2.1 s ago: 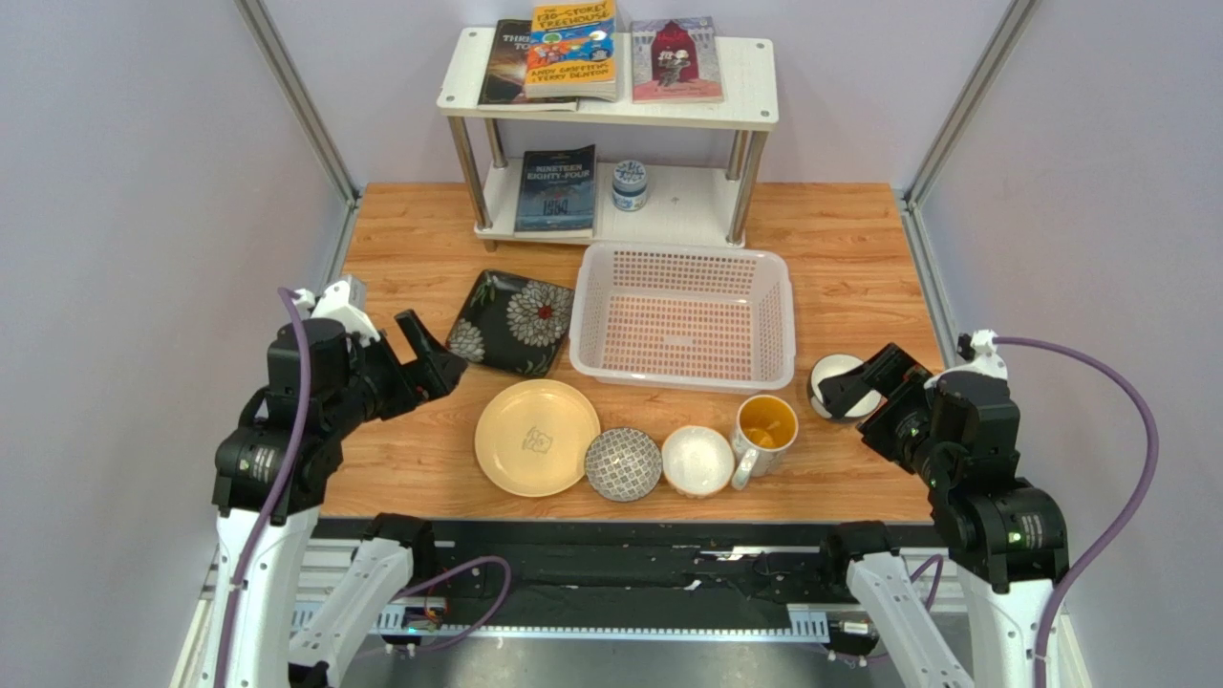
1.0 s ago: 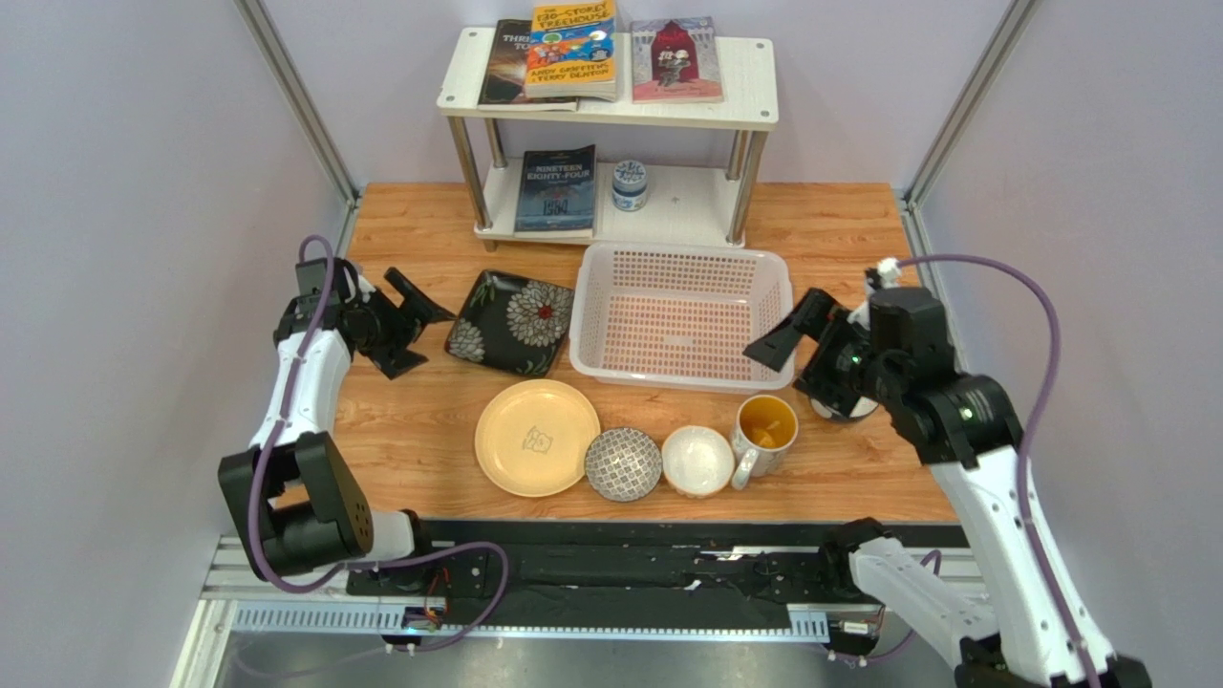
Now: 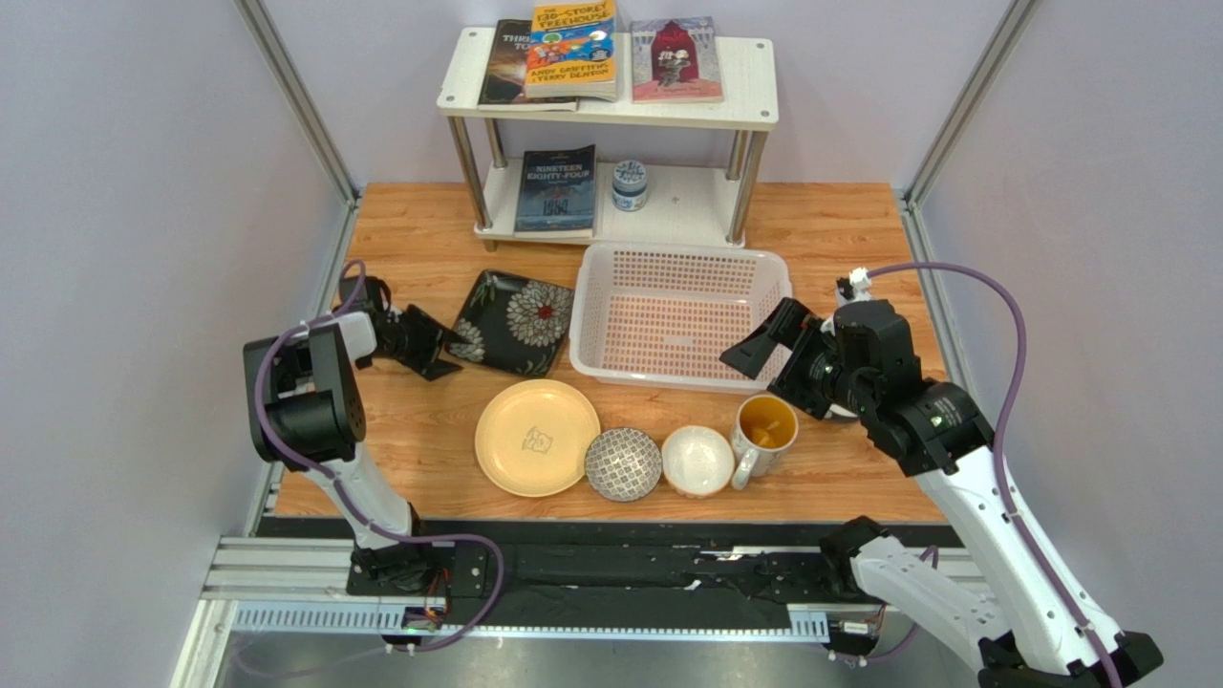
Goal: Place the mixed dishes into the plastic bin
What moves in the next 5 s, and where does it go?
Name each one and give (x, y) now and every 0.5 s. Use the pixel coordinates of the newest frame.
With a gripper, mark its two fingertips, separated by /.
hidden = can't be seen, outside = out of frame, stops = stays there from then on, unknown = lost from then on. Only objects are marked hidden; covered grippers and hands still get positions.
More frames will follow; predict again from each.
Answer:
black floral square plate: (510, 323) (514, 319) (507, 333) (489, 350) (455, 358) (441, 365) stops
robot's left gripper: (462, 365)/(471, 343) (475, 346)/(475, 345) (465, 355)/(465, 355) (439, 369)/(439, 369) (410, 381)/(410, 381) (399, 392)/(399, 392) stops
robot's right gripper: (724, 356)/(769, 384) (724, 356)/(767, 383) (702, 369)/(749, 394) (578, 387)/(632, 395) (499, 381)/(555, 387) (465, 378)/(519, 385) (466, 367)/(517, 379) (460, 373)/(507, 391) (464, 366)/(508, 387) (468, 357)/(513, 378) (481, 320)/(522, 344)

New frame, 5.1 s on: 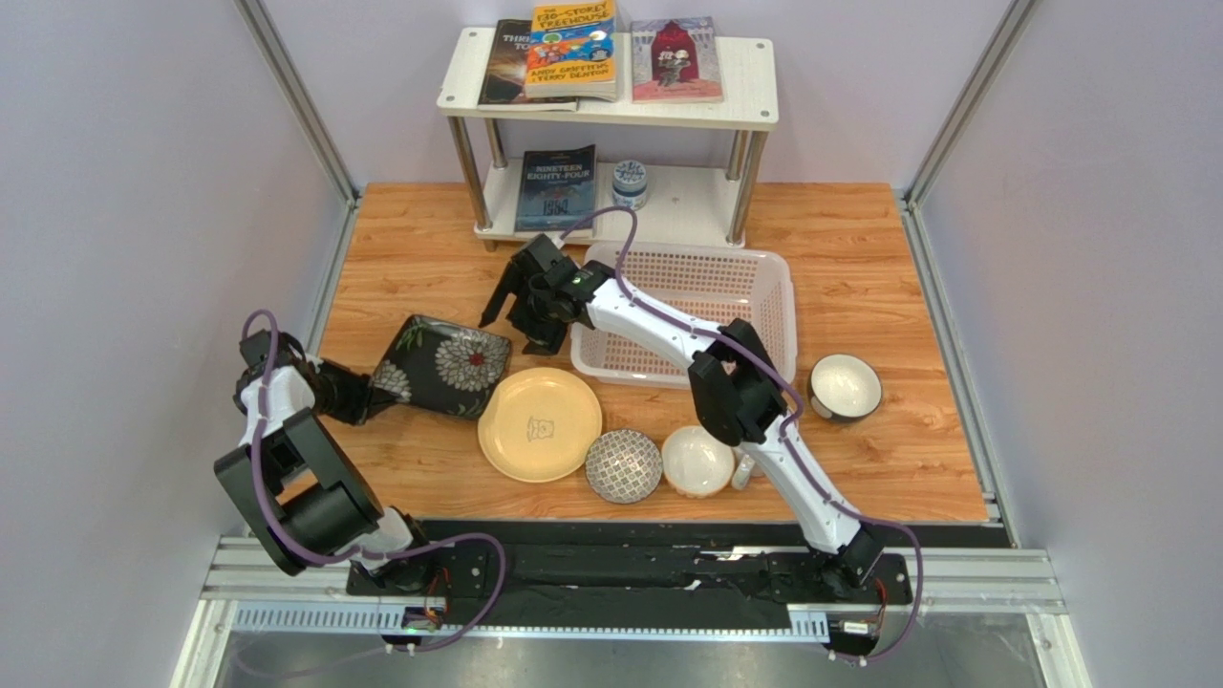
black floral square plate: (441, 365) (443, 365) (445, 365) (444, 363) (443, 362) (451, 365) (466, 358) (482, 330) (661, 245) (656, 309) (647, 338)
robot's left gripper: (397, 397)/(397, 397) (400, 397)/(400, 397) (406, 396)/(406, 396) (406, 394)/(406, 394) (402, 398)/(402, 398) (407, 416)/(416, 394) (387, 420)/(397, 399) (385, 423)/(395, 402) (392, 416)/(401, 396) stops
robot's right gripper: (484, 323)/(525, 348) (483, 341)/(523, 365) (475, 350)/(506, 371) (490, 363)/(499, 370) (491, 360)/(492, 361) (492, 353)/(493, 353) (508, 343)/(509, 343) (526, 303)/(527, 304) (711, 242)/(713, 242) (701, 307)/(703, 308) (689, 323)/(690, 323)

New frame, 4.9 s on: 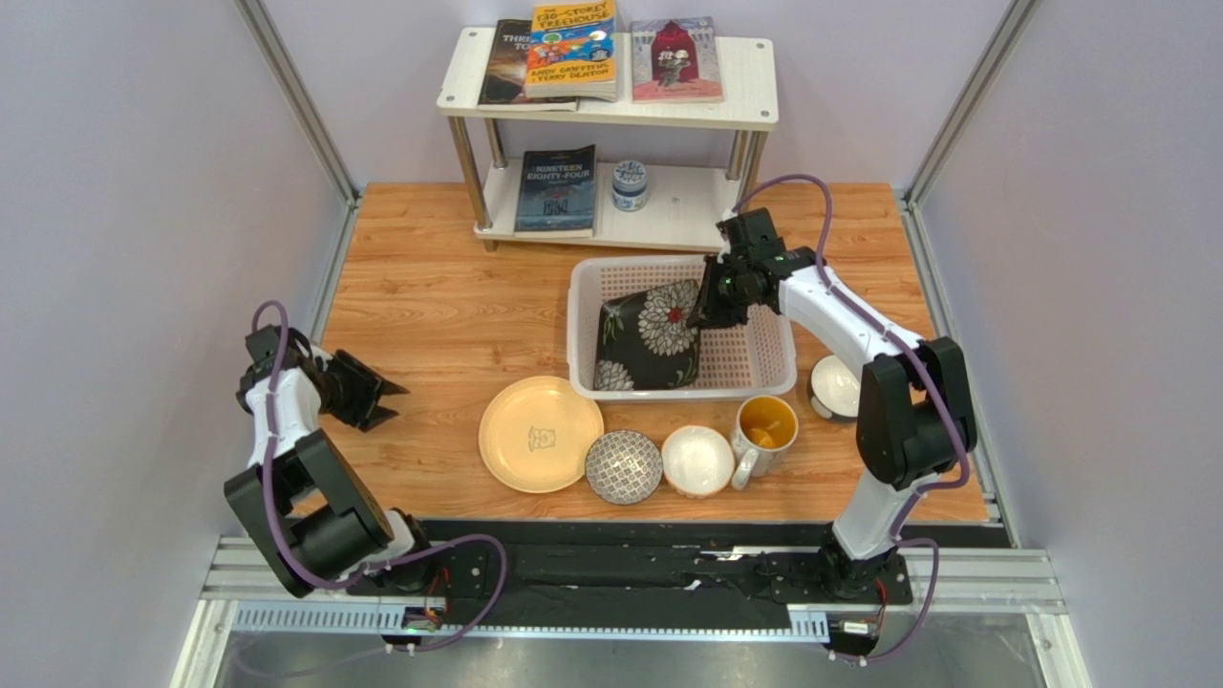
black floral square plate: (648, 338) (640, 338) (646, 342) (646, 342) (656, 326) (662, 315) (668, 312) (669, 312) (669, 312) (670, 311) (680, 308)
yellow round plate: (541, 434) (537, 438) (537, 438) (537, 438) (541, 410) (521, 395) (495, 389) (491, 388) (491, 386) (492, 384) (479, 381)
white perforated plastic bin: (680, 327) (673, 327) (673, 327) (673, 327) (681, 315) (686, 309) (689, 306) (690, 306) (690, 306) (691, 306) (701, 304)
robot's left gripper: (397, 410)/(406, 391) (406, 409)/(416, 390) (446, 402)/(462, 388) (471, 416)/(489, 403) (493, 423)/(493, 423) (467, 411)/(467, 411) (444, 415)/(444, 415) (445, 414)/(445, 414) (445, 412)/(445, 412) (447, 409)/(447, 409) (441, 427)/(443, 426)
robot's right gripper: (690, 323)/(691, 323) (665, 312)/(688, 319) (678, 309)/(711, 318) (697, 321)/(730, 332) (703, 323)/(733, 335) (689, 332)/(718, 344) (557, 403)/(590, 405) (515, 414)/(549, 416) (528, 416)/(542, 417) (513, 428)/(544, 431) (530, 414)/(531, 414)

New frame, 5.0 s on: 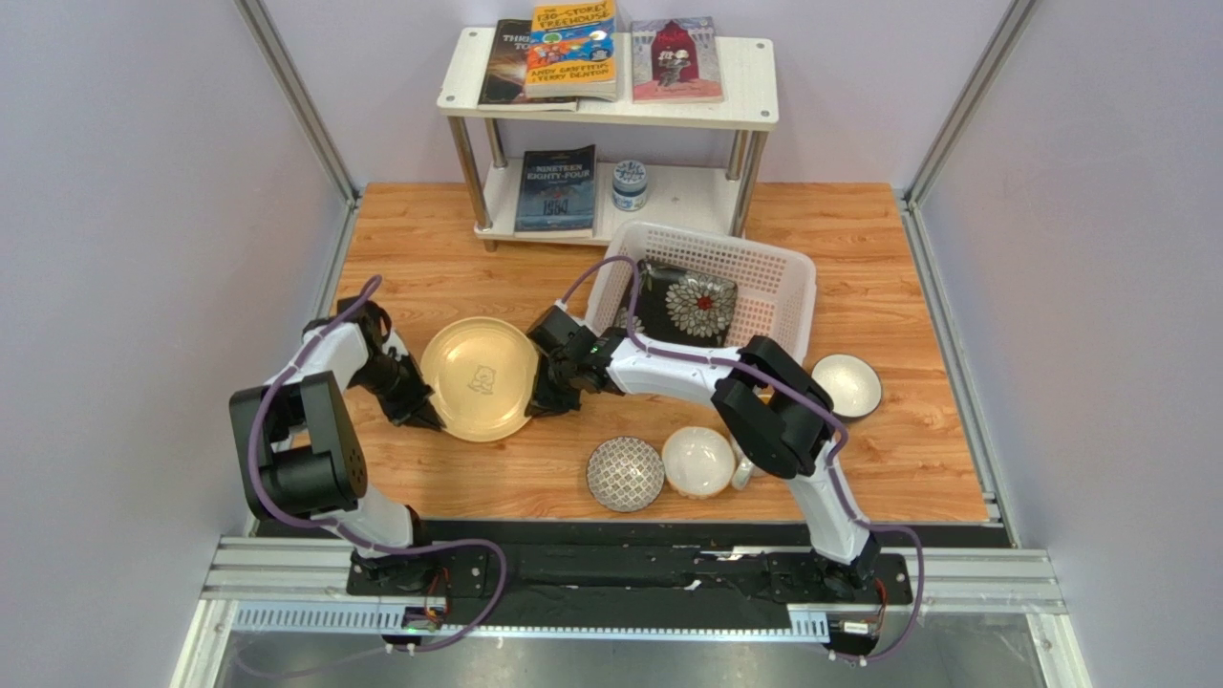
black floral square plate: (680, 308) (680, 308) (680, 308) (677, 311) (676, 312) (676, 312) (676, 312) (676, 312) (676, 312) (675, 314) (663, 335)
yellow round plate: (480, 378) (472, 411) (502, 326) (630, 274) (666, 290) (670, 291) (676, 294) (676, 310) (676, 310) (675, 312) (663, 335)
robot's left gripper: (443, 426)/(443, 426) (408, 416)/(427, 402) (375, 383)/(392, 366) (382, 387)/(398, 370) (389, 387)/(404, 371) (391, 389)/(406, 374) (394, 391)/(407, 377) (396, 393)/(409, 378) (399, 390)/(412, 377) (426, 385)/(440, 372) (483, 408)/(500, 397)
robot's right gripper: (530, 414)/(530, 414) (529, 431)/(530, 431) (563, 358)/(563, 358) (695, 283)/(695, 284) (715, 327)/(715, 328) (710, 331)/(710, 332) (715, 324)/(721, 329) (714, 314)/(733, 329) (656, 310)/(675, 321) (623, 335)/(642, 345) (602, 372)/(622, 381)

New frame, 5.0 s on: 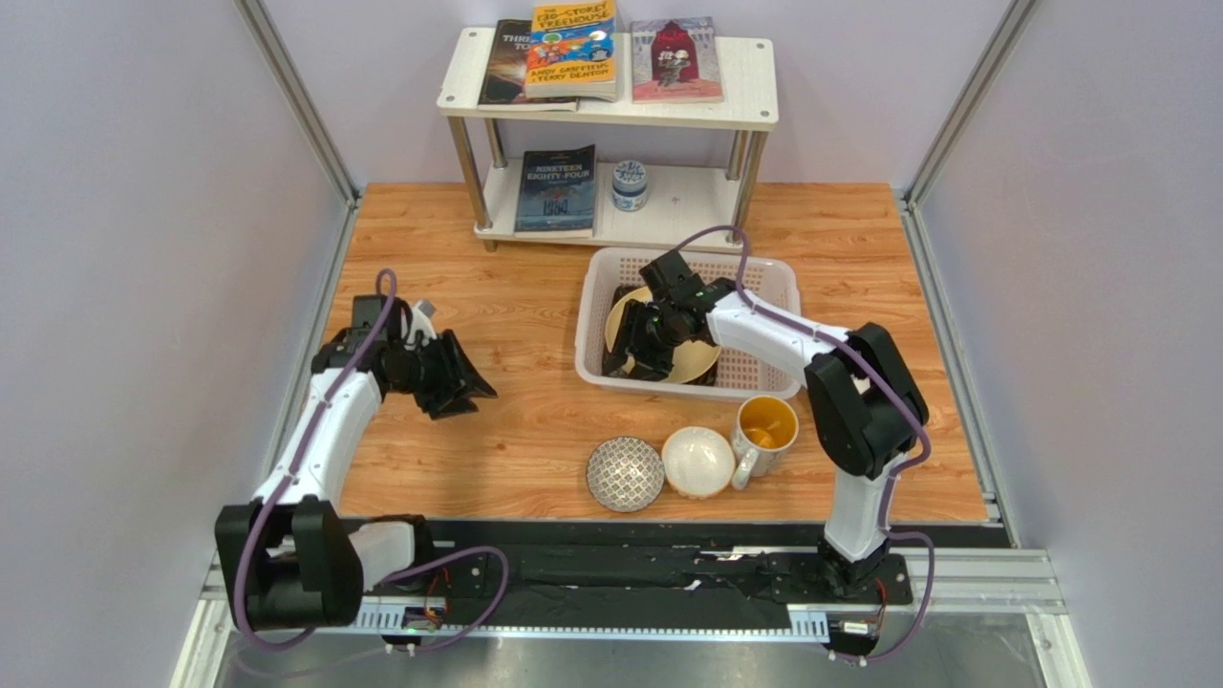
grey patterned bowl: (625, 474) (625, 474) (625, 474) (624, 472) (613, 462) (586, 473) (580, 477) (582, 450) (609, 366) (649, 339) (658, 336)
robot's left gripper: (479, 405)/(495, 393) (537, 451)/(556, 445) (572, 480)/(593, 476) (594, 466)/(604, 465) (585, 461)/(585, 461) (556, 475)/(556, 475) (552, 478)/(552, 478) (498, 454)/(538, 446) (477, 441)/(519, 430) stops
robot's right gripper: (604, 371)/(625, 380) (599, 356)/(623, 365) (658, 393)/(687, 402) (660, 469)/(691, 476) (637, 486)/(672, 493) (599, 499)/(635, 506) (599, 495)/(613, 499) (607, 489)/(607, 489) (678, 323)/(678, 323) (690, 335)/(691, 335) (688, 352)/(688, 352)

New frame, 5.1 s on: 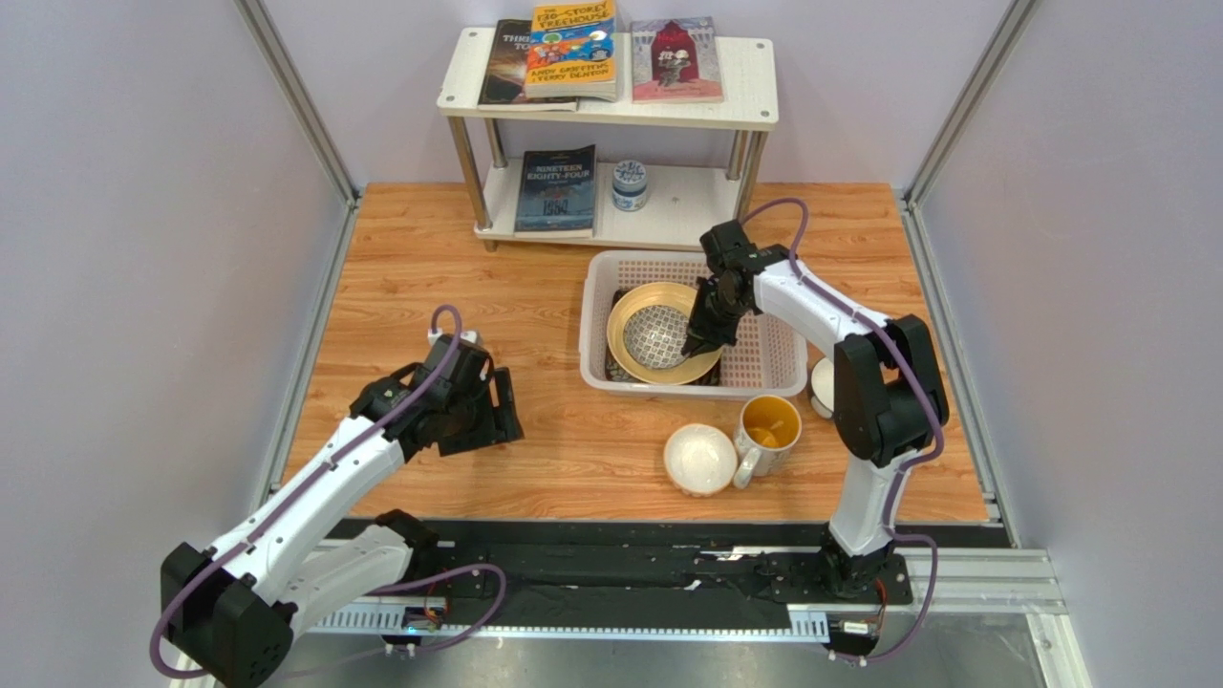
white bowl: (699, 461) (699, 461) (699, 461) (698, 460) (683, 459) (626, 460) (618, 474) (617, 480) (600, 474) (648, 316) (652, 312)
robot's left gripper: (480, 443)/(521, 434) (498, 445)/(537, 437) (589, 477)/(627, 473) (644, 457)/(680, 452) (658, 467)/(658, 467) (593, 465)/(593, 465) (582, 482)/(582, 482) (587, 484)/(587, 484) (551, 449)/(583, 445) (505, 450)/(538, 441) (511, 463)/(543, 454)
robot's right gripper: (688, 351)/(688, 351) (679, 316)/(711, 329) (728, 382)/(760, 397) (750, 418)/(780, 435) (751, 425)/(781, 444) (718, 456)/(750, 470) (648, 471)/(682, 483) (634, 491)/(662, 498) (634, 480)/(635, 480) (681, 329)/(682, 329) (685, 346)/(686, 346)

